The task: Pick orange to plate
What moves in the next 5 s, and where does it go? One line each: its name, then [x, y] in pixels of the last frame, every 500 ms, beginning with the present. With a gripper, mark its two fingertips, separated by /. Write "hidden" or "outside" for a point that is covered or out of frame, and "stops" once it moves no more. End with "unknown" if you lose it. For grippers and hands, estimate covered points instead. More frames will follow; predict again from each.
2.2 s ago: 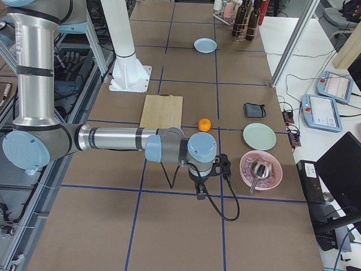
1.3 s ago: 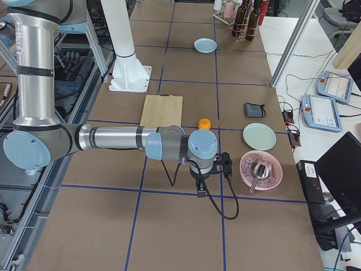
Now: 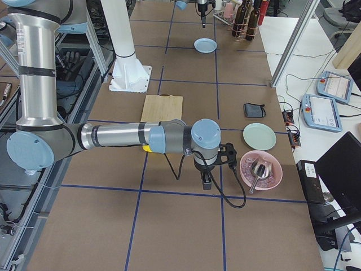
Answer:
light blue plate: [205, 45] [205, 45] [205, 45] [205, 45] [205, 45] [205, 45] [206, 45] [208, 46] [213, 48] [214, 55] [208, 71]
robot's left gripper: [202, 24]/[202, 29] [204, 32]/[205, 37] [204, 35]/[204, 40] [203, 37]/[203, 42] [203, 39]/[203, 42] [203, 40]/[203, 42] [203, 41]/[203, 41] [205, 37]/[205, 38] [211, 36]/[211, 36] [207, 50]/[207, 50] [200, 67]/[200, 67]

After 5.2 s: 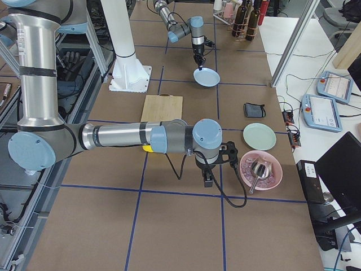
orange fruit: hidden hidden hidden [204, 125] [204, 125] [204, 125] [204, 125] [204, 125] [204, 125] [205, 120] [206, 107]
robot's left gripper: [199, 71]/[199, 71] [198, 73]/[198, 73] [199, 65]/[204, 68] [201, 52]/[205, 57] [204, 37]/[207, 43] [208, 26]/[210, 32] stops
robot's right gripper: [204, 161]/[207, 182] [205, 160]/[208, 181] [211, 150]/[213, 170] [218, 131]/[220, 148] [211, 120]/[212, 134] [205, 116]/[206, 128] [205, 115]/[207, 127] [205, 118]/[206, 130] [204, 118]/[206, 130] [204, 120]/[205, 132] [206, 117]/[208, 126]

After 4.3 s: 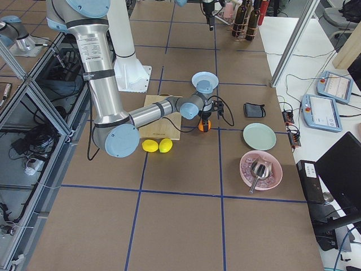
orange fruit: [204, 125] [205, 112] [206, 98] [207, 85] [204, 78] stops
robot's left gripper: [207, 25]/[210, 32] [208, 25]/[210, 31] [207, 23]/[209, 30] [209, 17]/[209, 24] [211, 6]/[208, 13] [211, 1]/[208, 9] [210, 1]/[207, 9] [210, 1]/[207, 9] outside/[207, 5] outside outside
robot's right gripper: [204, 120]/[205, 132] [205, 120]/[206, 129] [210, 103]/[211, 111] [208, 82]/[208, 90] [205, 75]/[204, 82] [204, 77]/[203, 84] [204, 77]/[204, 83] [206, 72]/[206, 81] [211, 69]/[211, 78] [216, 75]/[218, 86] [218, 95]/[223, 108]

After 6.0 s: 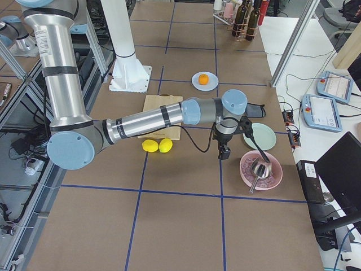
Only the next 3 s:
robot's right gripper: [215, 140]/[220, 157] [212, 165]/[217, 185] [208, 173]/[211, 195] [210, 175]/[211, 196] stops

